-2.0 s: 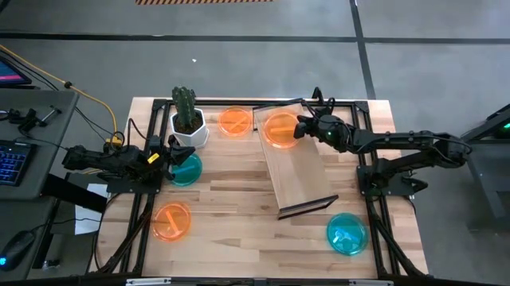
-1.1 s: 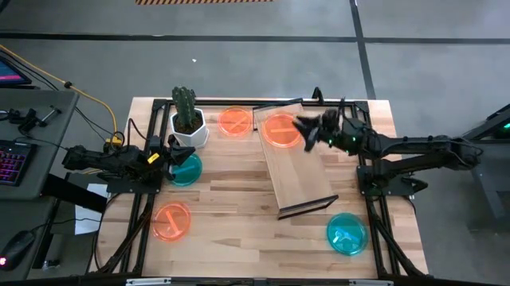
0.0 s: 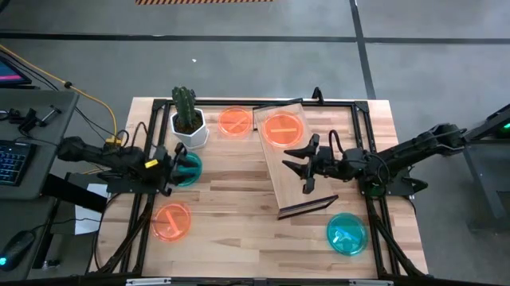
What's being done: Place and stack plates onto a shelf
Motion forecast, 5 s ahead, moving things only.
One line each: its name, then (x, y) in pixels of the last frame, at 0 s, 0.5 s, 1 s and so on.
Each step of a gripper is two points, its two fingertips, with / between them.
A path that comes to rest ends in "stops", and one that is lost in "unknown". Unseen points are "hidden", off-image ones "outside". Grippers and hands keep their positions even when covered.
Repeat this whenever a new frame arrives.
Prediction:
teal plastic plate: (184, 169) (184, 169) (184, 169) (184, 168) (190, 172) (209, 176) (239, 175) (270, 174) (290, 172) (294, 171) (296, 170)
robot's left gripper: (199, 167)/(196, 175) (202, 168)/(204, 178) (195, 175)/(200, 183) (192, 172)/(198, 180) (195, 179)/(195, 179) (211, 192)/(211, 192) (237, 181)/(237, 181) (269, 188)/(269, 188) (281, 187)/(281, 187) (284, 185)/(284, 186) (282, 174)/(280, 180)

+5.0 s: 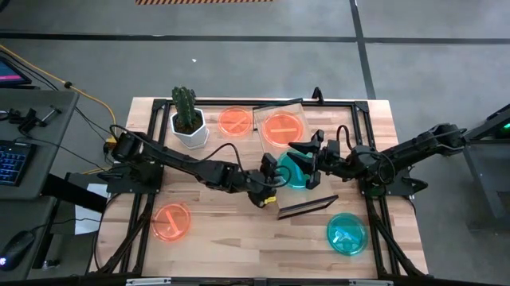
orange plastic plate: (171, 222) (171, 222) (171, 222) (171, 222) (171, 222) (174, 224) (187, 221) (220, 177) (251, 137) (280, 118) (285, 120)
robot's left gripper: (282, 174)/(280, 180) (241, 180)/(240, 187) (210, 172)/(209, 178) (201, 205)/(199, 210) (192, 216)/(189, 221) (192, 210)/(189, 215) (190, 211)/(190, 212) (209, 190)/(209, 190) (233, 122)/(233, 122) (263, 107)/(263, 107) (269, 108)/(269, 108)

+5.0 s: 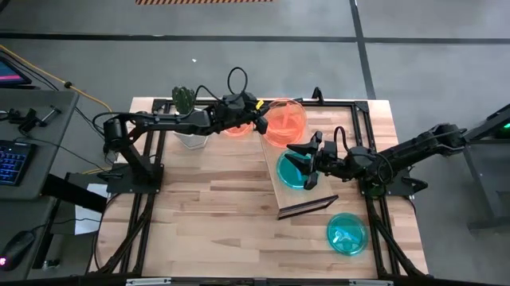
orange plastic plate: (285, 120) (285, 126) (284, 130) (282, 131) (281, 132) (281, 132) (281, 132) (281, 132) (282, 133) (283, 138) (284, 138)
robot's left gripper: (269, 108)/(269, 108) (270, 113)/(270, 113) (267, 114)/(268, 115) (266, 113)/(270, 117) (256, 104)/(260, 110) (259, 107)/(260, 109) (279, 106)/(279, 106) (274, 98)/(274, 98) (275, 104)/(275, 104) (280, 109)/(280, 109) (281, 115)/(281, 115)

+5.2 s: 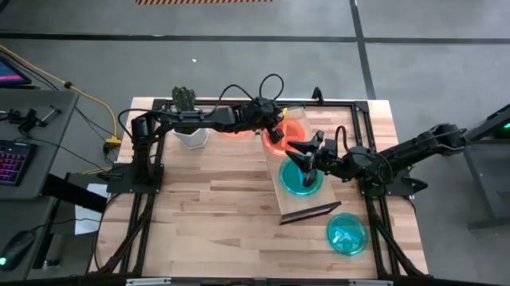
wooden shelf: (295, 164) (295, 164) (295, 164) (295, 164) (295, 164) (295, 164) (295, 164) (295, 164) (295, 164) (291, 154) (288, 149)
orange plastic plate: (284, 136) (284, 136) (284, 136) (284, 136) (284, 136) (284, 136) (284, 136) (284, 136) (284, 136) (282, 127) (280, 121)
teal plastic plate: (301, 176) (301, 176) (301, 176) (301, 176) (301, 176) (301, 176) (301, 176) (301, 176) (301, 176) (296, 166) (291, 160)
orange plastic plate: (284, 138) (284, 138) (284, 138) (284, 138) (284, 138) (284, 138) (284, 138) (284, 138) (284, 138) (282, 129) (280, 122)
robot's left gripper: (280, 119)/(280, 119) (281, 122)/(281, 122) (277, 126)/(277, 126) (276, 118)/(276, 118) (248, 125)/(248, 125) (222, 138)/(222, 138) (218, 133)/(218, 133) (219, 136)/(219, 136) stops
robot's right gripper: (286, 151)/(288, 144) (286, 151)/(288, 144) (286, 151)/(288, 144) (286, 151)/(288, 144) (285, 152)/(288, 144) (285, 149)/(288, 142) (282, 164)/(283, 158) (292, 220)/(292, 220) (299, 223)/(299, 223) (284, 203)/(284, 203) (286, 187)/(286, 187)

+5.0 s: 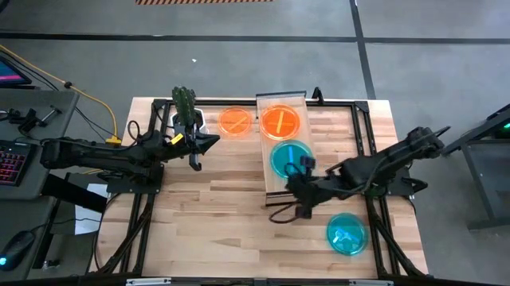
robot's right gripper: (286, 187)/(286, 187) (321, 134)/(321, 134) (329, 115)/(329, 115) (332, 122)/(332, 122) (319, 139)/(319, 139) (309, 140)/(309, 140) (310, 138)/(310, 138) (309, 137)/(309, 137) (301, 142)/(301, 142) (297, 145)/(297, 145) (307, 143)/(307, 143)

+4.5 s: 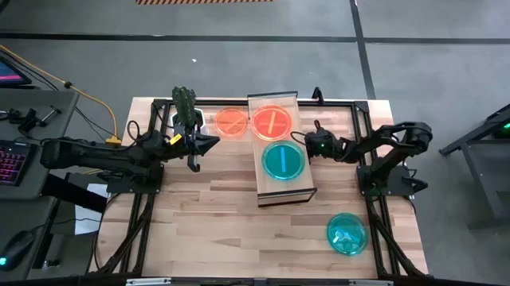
teal plastic plate: hidden hidden hidden (316, 139) (316, 139) (316, 139) (315, 138) (314, 131) (315, 120) (321, 107) (304, 122)
robot's right gripper: (297, 145)/(297, 145) (307, 143)/(307, 143) (329, 144)/(329, 144) (332, 132)/(332, 132) (333, 133)/(339, 133) (329, 136)/(334, 138) (332, 136)/(333, 137) (328, 127)/(328, 127) (331, 116)/(331, 116) (345, 102)/(345, 102) (320, 112)/(320, 112)

